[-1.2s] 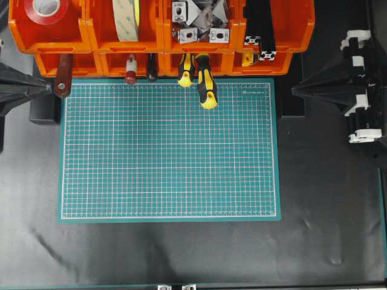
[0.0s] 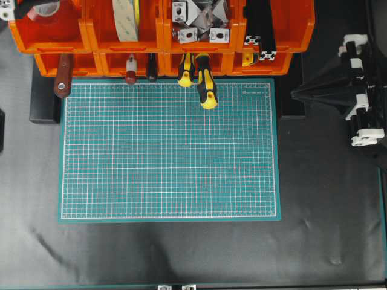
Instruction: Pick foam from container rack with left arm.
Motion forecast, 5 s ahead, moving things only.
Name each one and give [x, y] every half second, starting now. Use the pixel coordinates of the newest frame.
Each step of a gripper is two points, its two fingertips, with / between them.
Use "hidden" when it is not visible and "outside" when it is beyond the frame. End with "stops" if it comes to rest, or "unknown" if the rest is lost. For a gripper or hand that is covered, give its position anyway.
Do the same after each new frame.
roll of foam tape: [126, 12] [126, 12] [126, 12] [130, 12] [137, 11] [144, 13] [145, 85] [151, 146] [154, 148] [156, 146] [163, 153]
robot's left gripper: outside outside [116, 1]/outside outside outside outside [147, 150]/[146, 169] [150, 168]/[149, 185] [154, 170]/[152, 186] [154, 151]/[151, 189] [151, 146]/[147, 193]
robot's right gripper: [300, 84]/[299, 77] [300, 89]/[299, 82] [302, 95]/[301, 88] [303, 99]/[301, 92] [303, 100]/[301, 93] [303, 100]/[301, 93] [304, 99]/[303, 92] stops

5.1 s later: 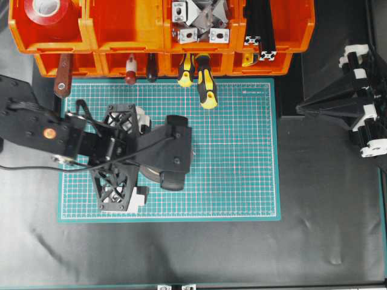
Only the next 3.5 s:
robot's left gripper: [152, 146]/[148, 194] [127, 139]/[118, 195] [70, 123]/[55, 174] [7, 101]/outside [8, 87]/outside [11, 89]/outside [12, 90]/outside [18, 97]/[2, 143]
robot's right gripper: [306, 98]/[305, 91] [306, 98]/[305, 91] [308, 98]/[307, 91] [316, 95]/[314, 87] [316, 94]/[315, 87] [316, 95]/[314, 88] stops

